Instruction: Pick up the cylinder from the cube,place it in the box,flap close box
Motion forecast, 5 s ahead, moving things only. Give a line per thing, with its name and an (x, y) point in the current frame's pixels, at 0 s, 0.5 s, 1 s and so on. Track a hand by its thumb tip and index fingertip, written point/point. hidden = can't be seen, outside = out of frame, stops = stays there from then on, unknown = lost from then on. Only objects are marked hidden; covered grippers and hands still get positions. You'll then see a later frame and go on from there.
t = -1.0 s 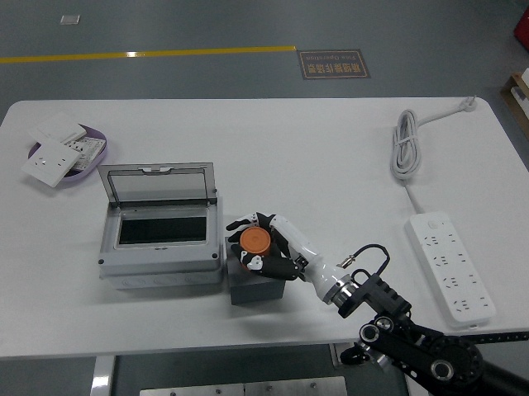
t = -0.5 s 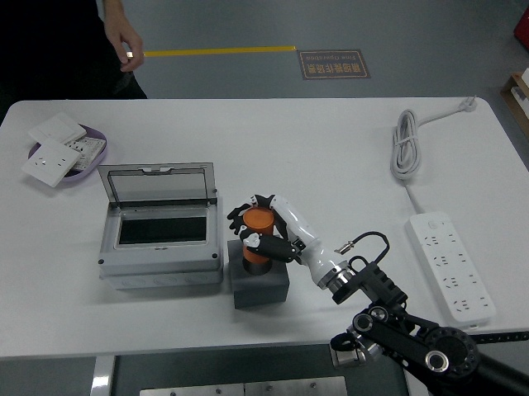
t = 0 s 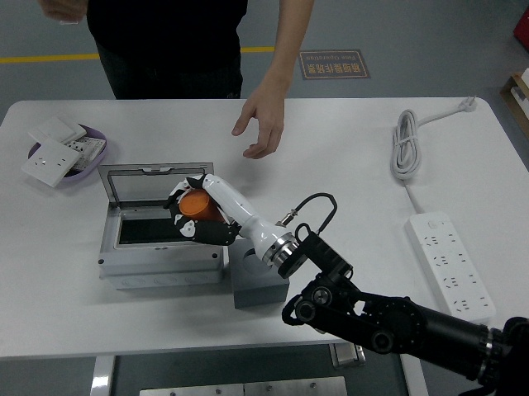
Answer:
orange cylinder: (203, 212) (197, 220) (195, 224) (192, 227) (193, 233) (186, 235) hidden hidden hidden hidden hidden
transparent hinged box lid: (158, 184) (158, 184) (158, 184) (158, 184) (157, 189) (158, 185) (157, 185) (157, 191) (156, 211) (159, 222) (160, 226)
white and black robot hand: (174, 210)/(164, 206) (167, 224)/(160, 212) (165, 230)/(160, 214) (160, 233)/(151, 218) (161, 242)/(148, 221) (138, 246)/(122, 206) (109, 203)/(97, 154) (142, 196)/(135, 156) (162, 222)/(151, 186) (171, 217)/(161, 190) (201, 179)/(192, 163)
human hand on the left: (76, 15)/(61, 18) (119, 121)/(93, 152) (141, 160)/(107, 205) (144, 158)/(107, 204) (143, 158)/(107, 205) (139, 159)/(107, 207) (139, 159)/(107, 206) (140, 160)/(106, 205) (123, 146)/(95, 187) (47, 64)/(42, 95) outside
human hand on the right: (234, 134)/(245, 155) (201, 155)/(227, 183) (189, 163)/(221, 193) (193, 163)/(219, 194) (193, 165)/(219, 199) (195, 164)/(219, 198) (198, 160)/(220, 199) (196, 162)/(220, 199) (183, 153)/(206, 179) (125, 108)/(137, 124) outside

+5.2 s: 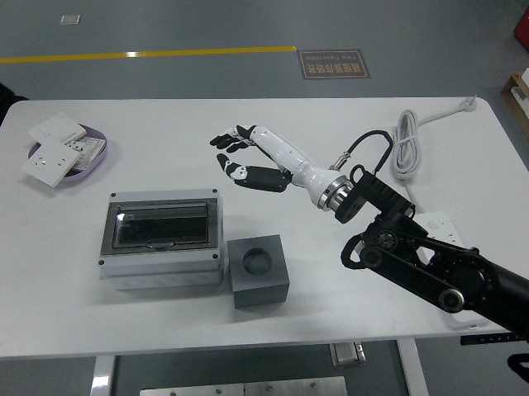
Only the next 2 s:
white and black robot hand: (218, 156)/(211, 143) (303, 92)/(297, 79) (333, 0)/(339, 0) (334, 9)/(336, 0) (338, 21)/(339, 5)

